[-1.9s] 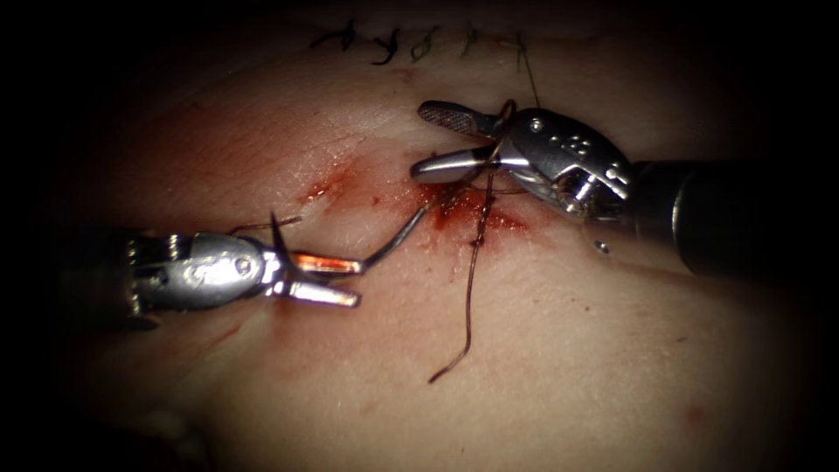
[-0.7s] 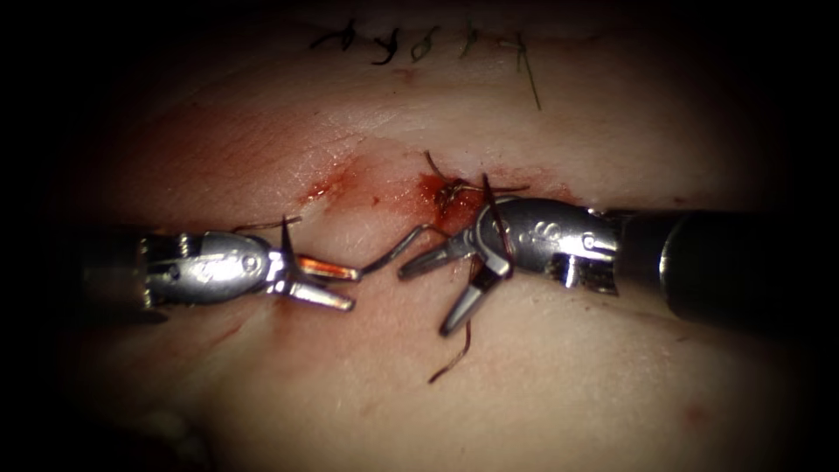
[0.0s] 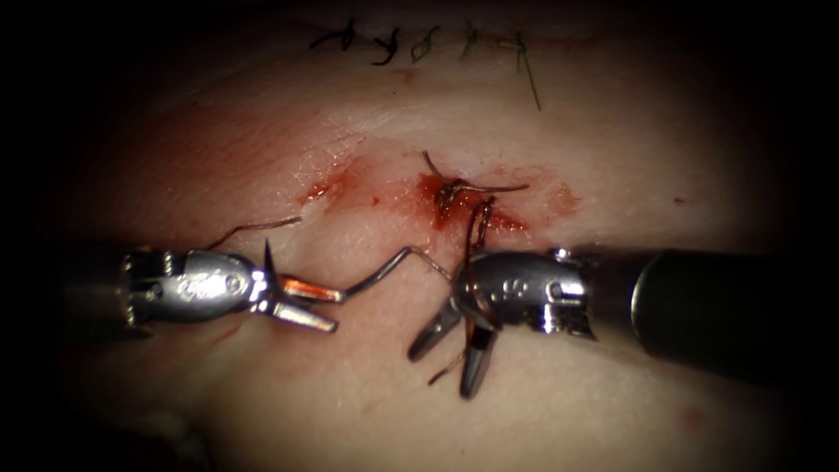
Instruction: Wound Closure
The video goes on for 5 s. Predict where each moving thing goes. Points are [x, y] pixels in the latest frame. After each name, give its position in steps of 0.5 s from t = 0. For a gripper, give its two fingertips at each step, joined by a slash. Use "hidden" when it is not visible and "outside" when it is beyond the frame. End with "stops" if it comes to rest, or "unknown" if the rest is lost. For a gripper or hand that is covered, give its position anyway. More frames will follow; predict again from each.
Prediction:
curved suture needle: [337, 278] [333, 279] [329, 277] [325, 277] [311, 323] [308, 400] [308, 448] hidden hidden hidden hidden
long dark suture thread: [467, 277] [467, 277] [465, 272] [459, 257] [455, 238] [461, 245] [457, 260] [436, 277] [415, 293] [410, 282] [417, 253]
left gripper: [345, 296]/[337, 326] [338, 298]/[333, 329] [335, 296]/[329, 326] [332, 296]/[326, 325] [320, 342]/[314, 372] [313, 418]/[307, 434] [311, 465]/[304, 470] outside outside outside outside
right gripper: [410, 357]/[467, 397] [427, 350]/[478, 386] [440, 362]/[461, 376] [447, 329]/[458, 339] [468, 248]/[479, 258] [496, 175]/[503, 187] [520, 127]/[525, 140] [539, 108]/[542, 120] [557, 89]/[559, 100] [551, 114]/[549, 138] [527, 168]/[521, 216]

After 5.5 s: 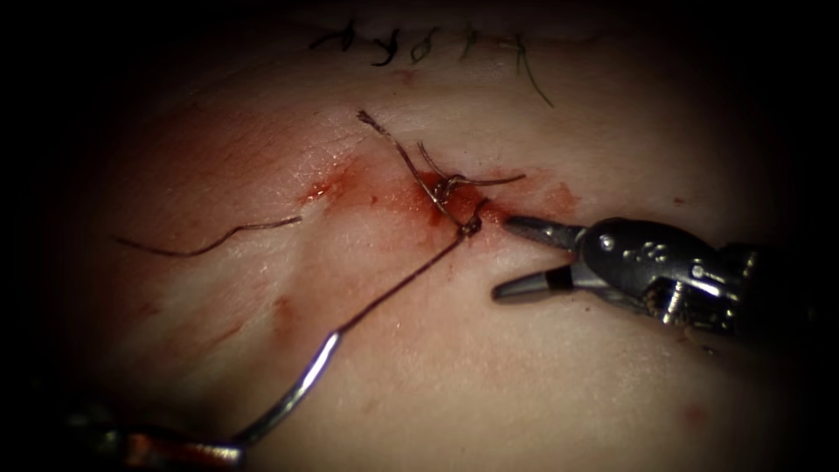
curved suture needle: [249, 417] [282, 354] [280, 295] [287, 252] [319, 274] [328, 299] [335, 303] [335, 303] [334, 303] [332, 294] [336, 291]
long dark suture thread: [423, 223] [418, 246] [415, 243] [412, 241] [417, 243] [427, 233] [429, 219] [421, 202] [414, 185] [407, 176] [417, 176]
left gripper: [243, 455]/[233, 470] [296, 382]/[291, 422] [304, 323]/[299, 362] [314, 279]/[310, 317] [334, 298]/[329, 329] [346, 320]/[340, 350] [356, 321]/[351, 351] [355, 325]/[351, 356] [354, 329]/[350, 361] [355, 316]/[352, 347] [359, 314]/[357, 345]
right gripper: [503, 223]/[493, 294] [459, 174]/[447, 244] [403, 230]/[398, 267] [354, 277]/[356, 294] [347, 280]/[352, 324] [373, 235]/[369, 302] [388, 202]/[373, 265] [393, 170]/[365, 228] [399, 138]/[357, 190] [394, 120]/[359, 167] [414, 119]/[374, 164]

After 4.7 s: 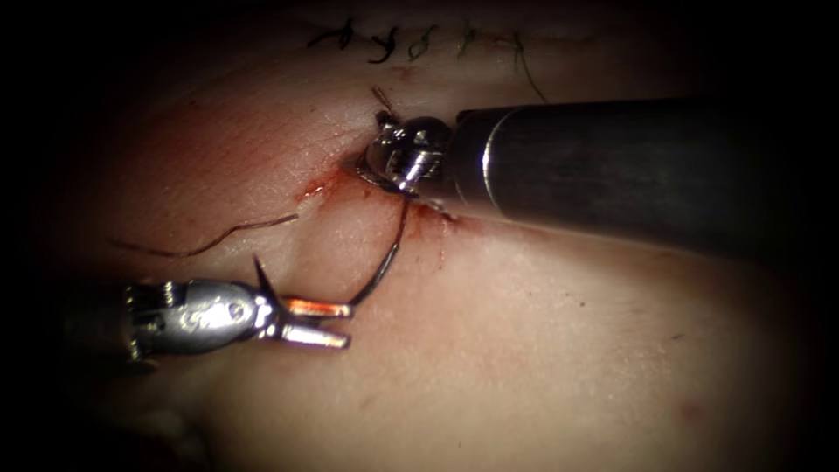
curved suture needle: [328, 288] [341, 292] [345, 286] [348, 280] [351, 277] [351, 286] [351, 295] [337, 305] [346, 287] [367, 157] [460, 79]
long dark suture thread: [397, 172] [430, 178] [438, 176] [446, 173] [452, 171] [452, 174] [452, 176] [463, 190] [460, 191] [476, 182] [483, 171]
left gripper: [351, 311]/[349, 342] [364, 316]/[362, 346] [369, 308]/[367, 339] [373, 301]/[371, 332] [376, 297]/[375, 328] [378, 305]/[376, 337] [379, 314]/[377, 346] [358, 329]/[354, 359] [367, 309]/[363, 340] [392, 176]/[389, 210] [472, 88]/[467, 115]
right gripper: [380, 115]/[349, 161] [437, 121]/[391, 165] [443, 118]/[399, 158] [449, 116]/[407, 150] [453, 115]/[415, 143] [448, 117]/[423, 137] [443, 119]/[432, 131] [468, 140]/[460, 152] [475, 155]/[467, 165] [506, 201]/[499, 211] [472, 230]/[465, 242]

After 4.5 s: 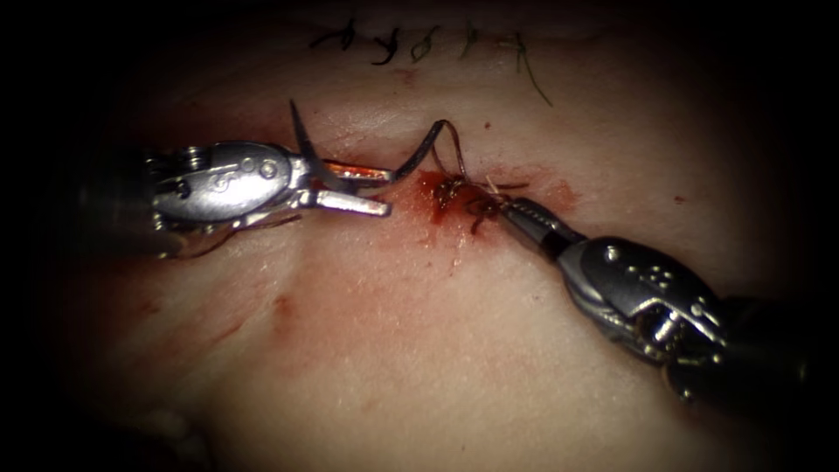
curved suture needle: [367, 157] [460, 79] [535, 16] hidden [505, 44] [493, 54] [490, 56] [500, 48] [516, 33] [535, 16] [504, 14]
long dark suture thread: [476, 182] [483, 171] [493, 159] [509, 148] [499, 158] [494, 162] [494, 164] [492, 166] [476, 176] [451, 193] [445, 191]
left gripper: [392, 176]/[389, 210] [472, 88]/[467, 115] [540, 14]/[533, 37] [549, 12]/[543, 35] [516, 47]/[509, 69] [504, 57]/[498, 80] [502, 59]/[496, 84] [511, 49]/[505, 73] [530, 33]/[525, 56] [556, 13]/[551, 37] [529, 17]/[523, 41]
right gripper: [506, 201]/[499, 211] [472, 230]/[465, 242] [446, 265]/[438, 277] [466, 295]/[449, 316] [536, 220]/[485, 276] [534, 136]/[484, 185] [501, 137]/[482, 160] [461, 163]/[451, 180] [437, 199]/[429, 215] [425, 241]/[417, 256] [448, 234]/[435, 258]

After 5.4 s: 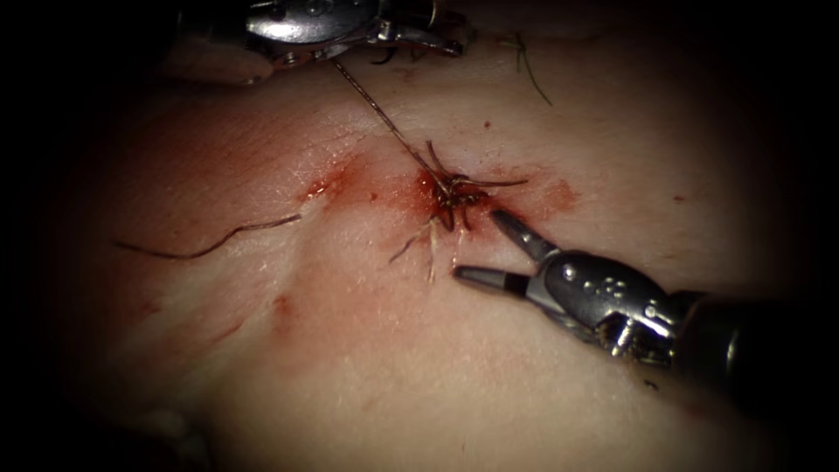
curved suture needle: [448, 22] [368, 16] [392, 11] [405, 10] [419, 15] [437, 17] [441, 20] [333, 48] [185, 94] [154, 160] [110, 222]
long dark suture thread: [418, 177] [409, 157] [430, 168] [438, 174] [447, 182] [436, 183] [442, 190] [459, 218] [474, 250] [482, 256] [490, 262]
left gripper: [468, 25]/[460, 49] [400, 1]/[397, 31] [437, 0]/[433, 14] [454, 0]/[450, 15] [473, 0]/[470, 27] [501, 2]/[499, 39] [507, 7]/[506, 49] [398, 34]/[396, 74] [256, 71]/[251, 120] [249, 98]/[234, 201] [245, 114]/[224, 249]
right gripper: [493, 212]/[455, 273] [562, 222]/[518, 287] [507, 80]/[464, 142] [439, 64]/[400, 123] [410, 99]/[372, 156] [400, 116]/[366, 174] [398, 132]/[383, 162] [442, 127]/[428, 158] [508, 121]/[481, 177] [550, 171]/[524, 226] [573, 207]/[546, 262]

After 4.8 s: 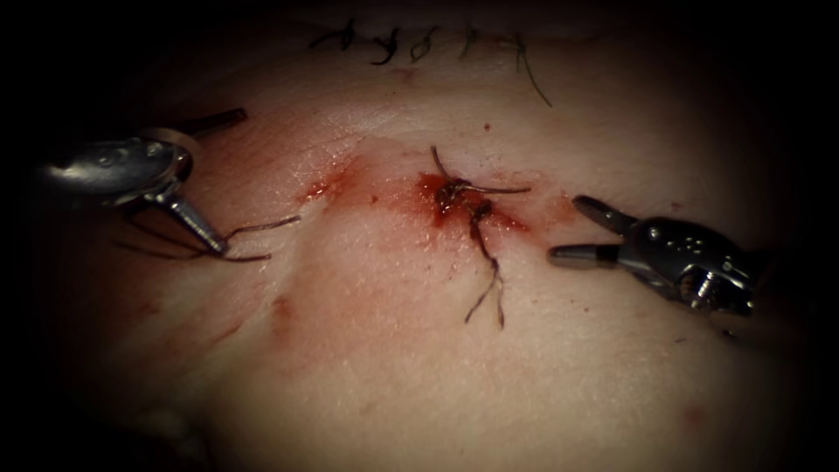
curved suture needle: [135, 199] [72, 257] hidden hidden hidden hidden hidden hidden hidden hidden hidden
long dark suture thread: [486, 260] [496, 266] [492, 264] [488, 261] [488, 261] [488, 261] [488, 261] [488, 261] [486, 264] [468, 266] [450, 257]
left gripper: [245, 114]/[224, 249] outside outside [430, 177]/[430, 304] [442, 177]/[438, 291] [453, 178]/[447, 278] [468, 184]/[458, 272] [494, 214]/[482, 296] [513, 248]/[505, 296] [493, 265]/[491, 280] [468, 251]/[467, 265]
right gripper: [575, 201]/[549, 254] [569, 216]/[541, 273] [589, 217]/[561, 276] [608, 218]/[581, 279] [612, 223]/[584, 285] [616, 228]/[587, 291] [619, 233]/[590, 295] [620, 235]/[590, 298] [620, 236]/[590, 300] [601, 214]/[575, 282] [534, 199]/[520, 268]

